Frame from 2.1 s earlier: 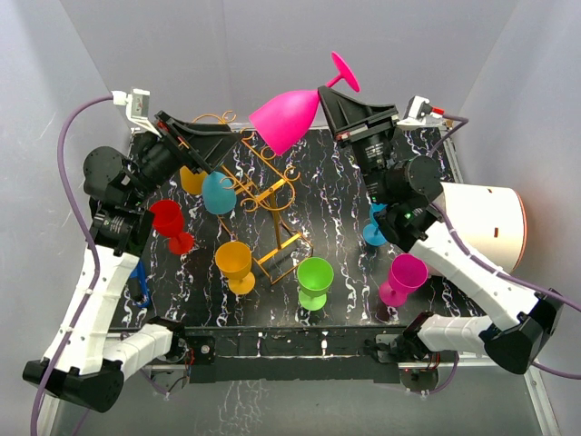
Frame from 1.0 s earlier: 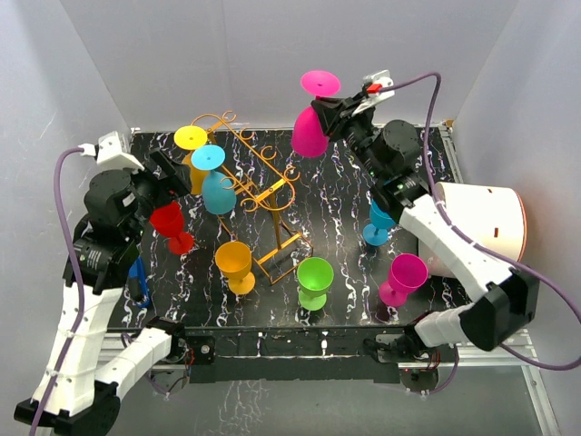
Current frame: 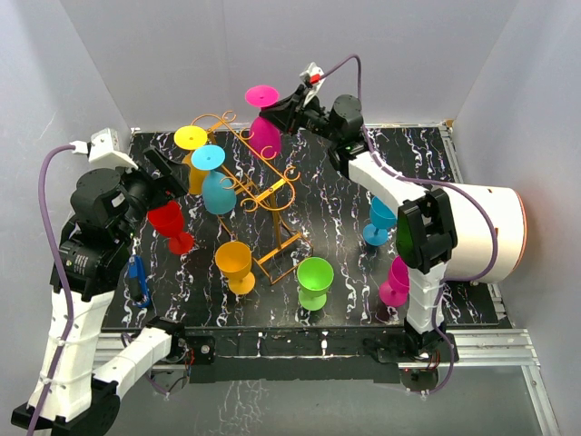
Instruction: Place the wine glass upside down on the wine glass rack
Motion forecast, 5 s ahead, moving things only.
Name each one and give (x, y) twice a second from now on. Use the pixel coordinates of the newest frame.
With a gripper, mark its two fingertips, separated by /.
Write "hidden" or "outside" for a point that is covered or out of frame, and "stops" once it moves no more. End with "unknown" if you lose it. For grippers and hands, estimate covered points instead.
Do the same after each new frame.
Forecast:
pink wine glass: (264, 126) (246, 132) (245, 131) (242, 131) (240, 137) (237, 141) (237, 142) (244, 140) (255, 149) (254, 146) (262, 143)
gold wire glass rack: (263, 196) (263, 196) (263, 196) (263, 196) (263, 196) (263, 196) (263, 196) (267, 200) (272, 206) (272, 204) (275, 201)
orange-yellow wine glass: (194, 163) (194, 162) (194, 159) (194, 157) (194, 156) (194, 156) (194, 156) (201, 160) (212, 168) (212, 166) (220, 161)
light blue wine glass: (215, 182) (215, 182) (215, 182) (215, 182) (215, 182) (215, 182) (215, 182) (220, 184) (231, 189) (231, 187) (235, 182)
robot's left gripper: (156, 178)/(187, 165) (166, 180)/(197, 171) (169, 180)/(200, 172) (170, 180)/(201, 172) (172, 178)/(203, 171) (171, 179)/(202, 172) (170, 181)/(201, 175) (169, 181)/(200, 175) (170, 182)/(202, 177) stops
robot's right gripper: (260, 112)/(262, 109) (241, 118)/(243, 115) (240, 114)/(242, 111) (237, 116)/(239, 113) (235, 125)/(237, 121) (231, 127)/(233, 124) (230, 131)/(233, 124) (241, 148)/(254, 130) (251, 146)/(267, 129) (255, 138)/(275, 123) (264, 136)/(285, 123)

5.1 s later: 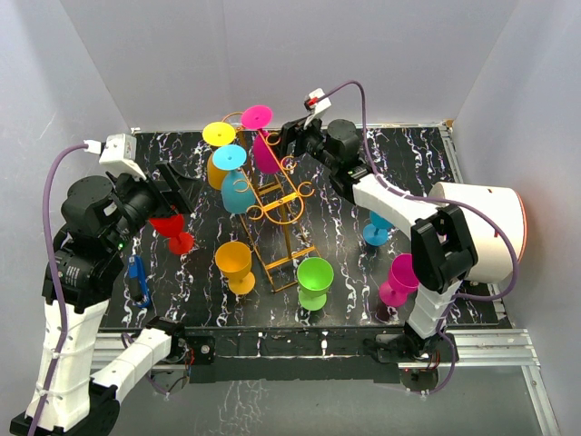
pink wine glass: (263, 143) (274, 139) (280, 138) stops
orange-yellow wine glass: (235, 266) (235, 266) (235, 266) (235, 266) (235, 266) (235, 266) (236, 265) (236, 257) (213, 238) (173, 193) (165, 137)
orange-yellow wine glass: (221, 160) (230, 153) (235, 150) stops
light blue wine glass: (235, 181) (242, 174) (248, 172) stops
robot's left gripper: (171, 183)/(202, 180) (171, 183)/(203, 180) (171, 183)/(203, 180) (174, 183)/(206, 180) (178, 189)/(209, 187) (200, 232)/(221, 226) (215, 255)/(227, 251) (214, 256)/(215, 256) (191, 223)/(192, 222) (150, 205)/(151, 204) (141, 158)/(142, 157)
robot's right gripper: (267, 135)/(288, 123) (277, 136)/(297, 124) (282, 136)/(304, 126) (298, 128)/(323, 124) (344, 138)/(373, 143) (361, 156)/(388, 158) (344, 153)/(366, 141) (348, 145)/(372, 136) (334, 140)/(352, 136) (282, 152)/(292, 149) (219, 145)/(226, 148)

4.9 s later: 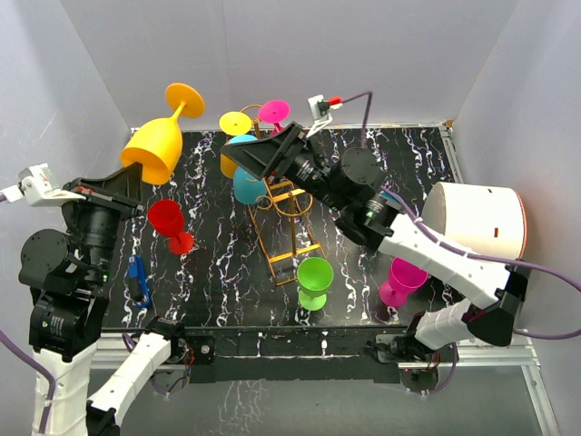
orange-yellow wine glass: (161, 137) (197, 135) (217, 145) (228, 153) (265, 153) (306, 154) (339, 151) (359, 131) (346, 128) (329, 134) (317, 140)
robot's left gripper: (138, 162)/(139, 161) (168, 151)/(169, 151) (191, 162)/(192, 163) (196, 164)/(197, 165) (188, 162)/(205, 171) (175, 172)/(196, 177) (182, 178)/(204, 179) (184, 181)/(206, 182) stops
robot's right gripper: (224, 145)/(232, 146) (220, 129)/(222, 138) (237, 123)/(235, 131) (245, 123)/(244, 125) (262, 130)/(262, 130) (321, 128)/(324, 127) (334, 132)/(339, 131) (350, 107)/(355, 106) (338, 105)/(342, 103) (315, 122)/(318, 119) (305, 127)/(307, 124)

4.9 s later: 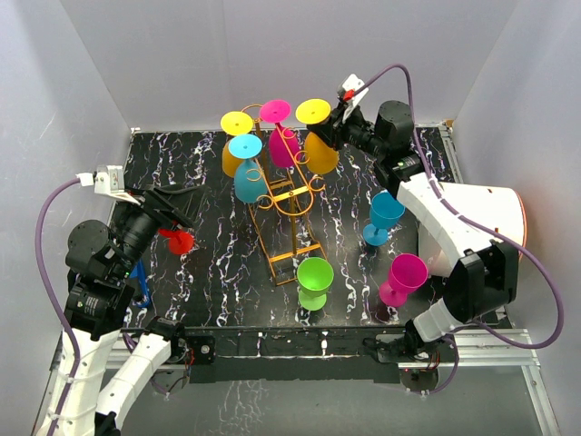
orange-yellow wine glass: (318, 140) (312, 143) (307, 148) (303, 151) (300, 156) (288, 159) stops
robot's left gripper: (183, 184)/(205, 184) (183, 186)/(205, 186) (182, 187)/(204, 186) (181, 187)/(203, 186) (180, 186)/(202, 186) (179, 187)/(202, 186) (178, 188)/(202, 187) (179, 189)/(203, 188) (201, 195)/(224, 191) (201, 189)/(223, 186) (200, 187)/(223, 187)
robot's right gripper: (309, 123)/(311, 121) (302, 126)/(304, 123) (298, 131)/(300, 128) (293, 135)/(295, 132) (288, 142)/(289, 139) (280, 148)/(285, 137) (289, 152)/(300, 136) (309, 140)/(327, 129) (354, 141)/(372, 145) (366, 195)/(382, 199) (370, 206)/(373, 206)

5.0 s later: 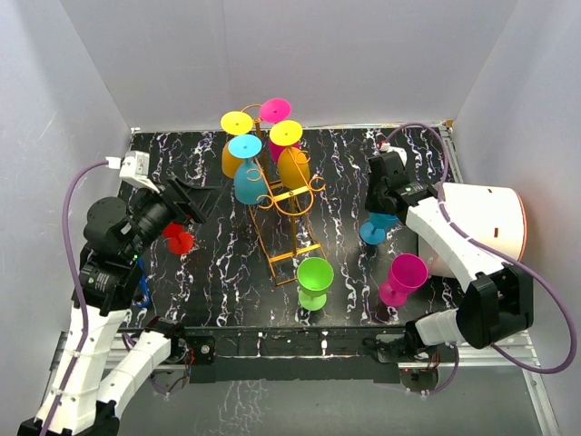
blue wine glass: (382, 215) (376, 172) (369, 129) (364, 99) (357, 95) (352, 96) (348, 95) (339, 96) (338, 96) (311, 96) (252, 95)
robot's left gripper: (200, 186)/(222, 187) (219, 175)/(234, 186) (241, 148)/(244, 144) (278, 116)/(281, 111) (321, 114)/(327, 107) (318, 94)/(322, 88) (315, 81)/(315, 77) (316, 70)/(315, 67) (315, 67)/(315, 66) (275, 63)/(276, 63) (232, 72)/(237, 73)
robot's right gripper: (371, 205)/(373, 205) (380, 168)/(382, 168) (382, 119)/(384, 119) (378, 104)/(379, 103) (379, 102)/(380, 102) (374, 107)/(374, 106) (366, 108)/(366, 107) (354, 117)/(354, 116) (353, 120)/(353, 116) (363, 116)/(367, 112) (361, 117)/(366, 114)

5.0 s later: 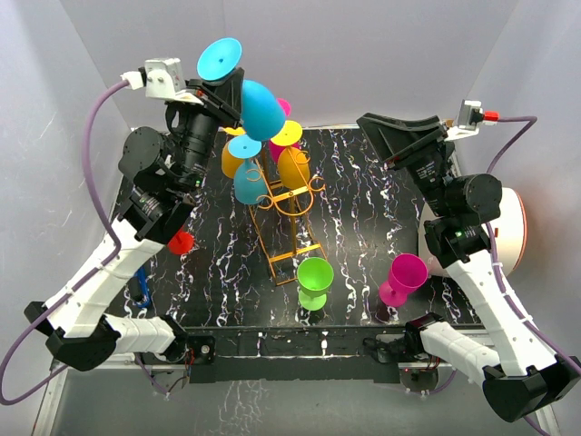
blue wine glass: (248, 94) (193, 154) (223, 193) (232, 200) (238, 201) (241, 198) (246, 200) (252, 199) (256, 198) stops
robot's left gripper: (236, 68)/(241, 68) (187, 120)/(192, 120) (222, 168)/(226, 169) (225, 175)/(229, 176) (245, 182)/(247, 184) (249, 178)/(251, 181) (254, 182)/(256, 184) (253, 181)/(261, 190) (240, 185)/(255, 199) (217, 197)/(241, 211) (201, 181)/(230, 193)
robot's right gripper: (362, 116)/(366, 113) (362, 118)/(368, 115) (359, 123)/(366, 121) (359, 127)/(367, 125) (359, 128)/(367, 126) (358, 128)/(367, 126) (358, 128)/(367, 126) (358, 129)/(367, 126) (354, 134)/(363, 133) (344, 180)/(356, 185) (335, 227)/(351, 232)

